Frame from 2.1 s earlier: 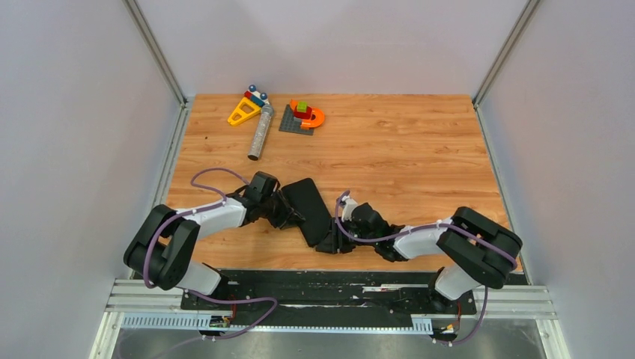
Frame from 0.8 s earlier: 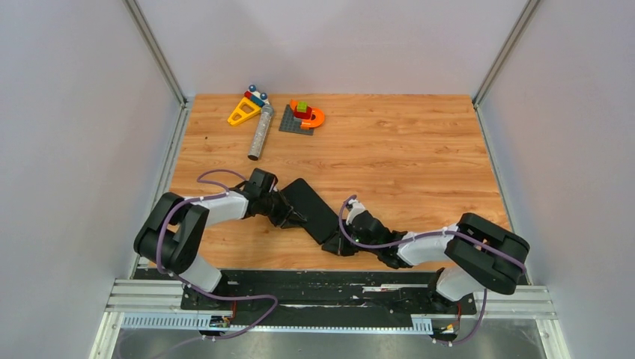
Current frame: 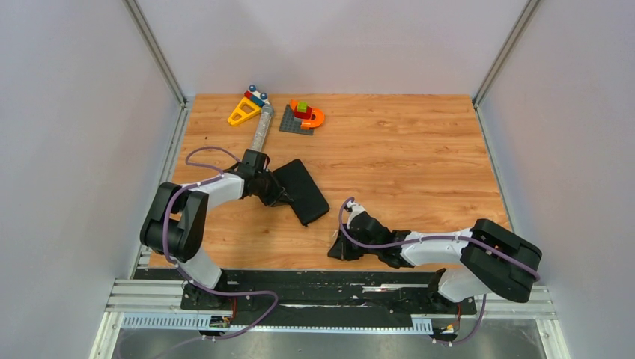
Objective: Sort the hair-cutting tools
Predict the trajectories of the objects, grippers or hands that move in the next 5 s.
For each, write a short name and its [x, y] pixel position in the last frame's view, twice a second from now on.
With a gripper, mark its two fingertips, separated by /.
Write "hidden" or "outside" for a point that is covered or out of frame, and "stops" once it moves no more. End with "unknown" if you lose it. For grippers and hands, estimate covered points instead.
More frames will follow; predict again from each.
robot's left gripper: [288, 201]/[290, 200] [288, 201]/[289, 200] [286, 203]/[287, 202] [286, 204]/[287, 203] [288, 206]/[288, 206] [283, 207]/[290, 202] [275, 220]/[290, 205] [292, 224]/[302, 214] [299, 217]/[301, 216] [295, 218]/[297, 216] [293, 216]/[294, 214]
robot's right gripper: [329, 254]/[330, 254] [308, 240]/[320, 240] [301, 229]/[307, 231] [302, 226]/[304, 227] [311, 231]/[311, 231] [309, 234]/[309, 234] [301, 237]/[302, 237] [300, 237]/[300, 237] [306, 236]/[306, 236] [331, 243]/[331, 243] [320, 243]/[328, 241]

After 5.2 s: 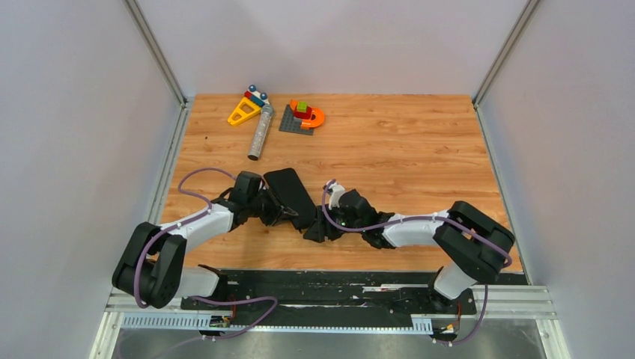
robot's left gripper: [293, 216]/[294, 215] [294, 217]/[295, 215] [295, 219]/[298, 215] [299, 217]/[302, 214] [281, 215]/[294, 201] [285, 224]/[296, 211] [294, 216]/[294, 215] [300, 216]/[300, 216] [296, 217]/[296, 217] [281, 224]/[281, 224] [279, 227]/[285, 222]
robot's right gripper: [304, 236]/[314, 232] [294, 234]/[300, 232] [304, 233]/[304, 232] [314, 230]/[315, 230] [312, 230]/[312, 229] [296, 223]/[296, 223] [297, 224]/[297, 224] [310, 224]/[311, 224] [315, 224]/[316, 224] [339, 240]/[341, 239] [306, 228]/[314, 225]

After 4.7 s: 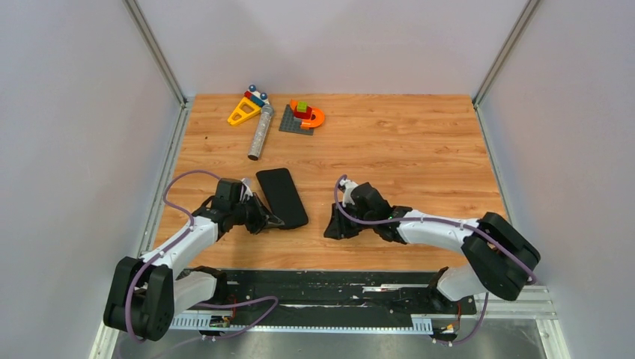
black zippered tool case: [282, 198] [281, 201] [280, 200] [280, 198] [279, 197] [281, 197] [283, 199] [286, 201] [303, 203] stops
robot's left gripper: [282, 224]/[282, 224] [269, 235]/[285, 222] [264, 224]/[283, 211] [271, 232]/[285, 218] [273, 232]/[287, 220] [273, 228]/[287, 215] [276, 224]/[285, 215] [280, 218]/[280, 218] [275, 215]/[284, 206] [280, 211]/[292, 198] [294, 202]/[298, 198]
robot's right gripper: [324, 235]/[330, 233] [305, 227]/[317, 222] [301, 224]/[312, 218] [284, 246]/[296, 236] [280, 234]/[287, 229] [291, 232]/[291, 232] [294, 238]/[295, 237] [300, 240]/[301, 239] [309, 245]/[310, 245] stops

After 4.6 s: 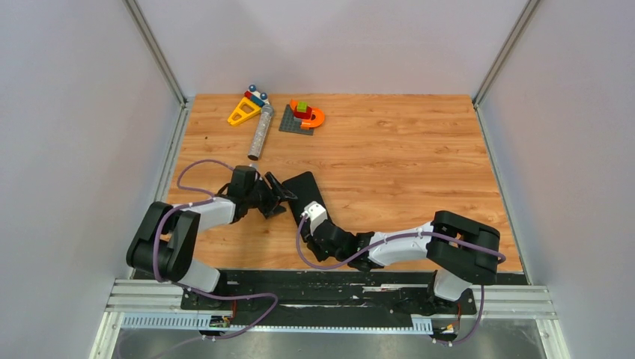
robot's left gripper: [285, 208]/[295, 197] [297, 200]/[297, 199] [296, 197]/[296, 197] [292, 187]/[292, 187] [291, 189]/[291, 189] [290, 190]/[290, 190] [289, 190]/[289, 190] [287, 191]/[287, 191] [286, 192]/[286, 192] [282, 187]/[282, 187] [281, 188]/[281, 188]
robot's right gripper: [309, 246]/[309, 246] [309, 247]/[310, 246] [325, 256]/[326, 256] [325, 261]/[328, 260] [299, 242]/[311, 237] [300, 232]/[309, 230] [306, 229]/[317, 228] [305, 228]/[312, 226] [315, 233]/[316, 233] [325, 243]/[327, 242] [300, 234]/[312, 231]

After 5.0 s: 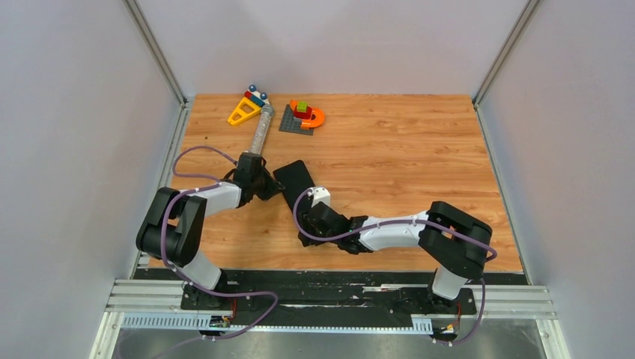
black zippered tool case: [300, 192] [300, 192] [300, 192] [304, 196] [305, 199] [304, 199] [308, 200] [313, 203] [306, 197] [311, 198] [316, 200]
robot's left gripper: [281, 188]/[281, 188] [282, 189]/[282, 189] [281, 189]/[281, 189] [287, 193]/[287, 193] [272, 201]/[286, 187] [278, 213]/[291, 199] [294, 205]/[296, 201] [302, 202]/[302, 202] [291, 195]/[291, 195] [301, 206]/[306, 202] [288, 213]/[303, 204]
robot's right gripper: [301, 235]/[313, 231] [297, 226]/[306, 224] [304, 228]/[304, 228] [316, 234]/[317, 234] [307, 237]/[308, 236] [306, 234]/[307, 234] [307, 233]/[308, 232] [323, 234]/[324, 233] [347, 250]/[347, 250] [333, 214]/[352, 216] [323, 205]/[340, 207]

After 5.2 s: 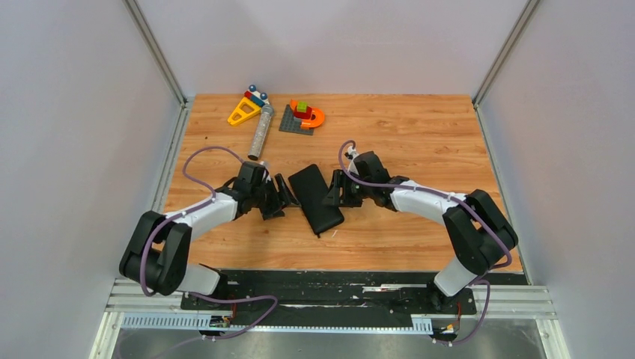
black zippered tool case: [316, 199] [313, 199] [305, 203] [301, 204] [301, 203] [303, 201] [303, 200] [304, 201] [309, 204] stops
robot's left gripper: [284, 213]/[299, 204] [277, 221]/[292, 211] [258, 224]/[272, 208] [260, 230]/[274, 213] [268, 221]/[279, 209] [272, 218]/[282, 207] [272, 217]/[283, 206] [280, 213]/[288, 206] [293, 208]/[293, 208] [293, 210]/[293, 210] [287, 196]/[296, 194]
robot's right gripper: [322, 202]/[335, 204] [309, 204]/[316, 203] [285, 231]/[295, 225] [297, 232]/[308, 225] [315, 242]/[324, 238] [309, 238]/[317, 233] [313, 233]/[314, 233] [312, 235]/[313, 235] [315, 241]/[316, 241] [316, 247]/[317, 247] [322, 262]/[322, 261]

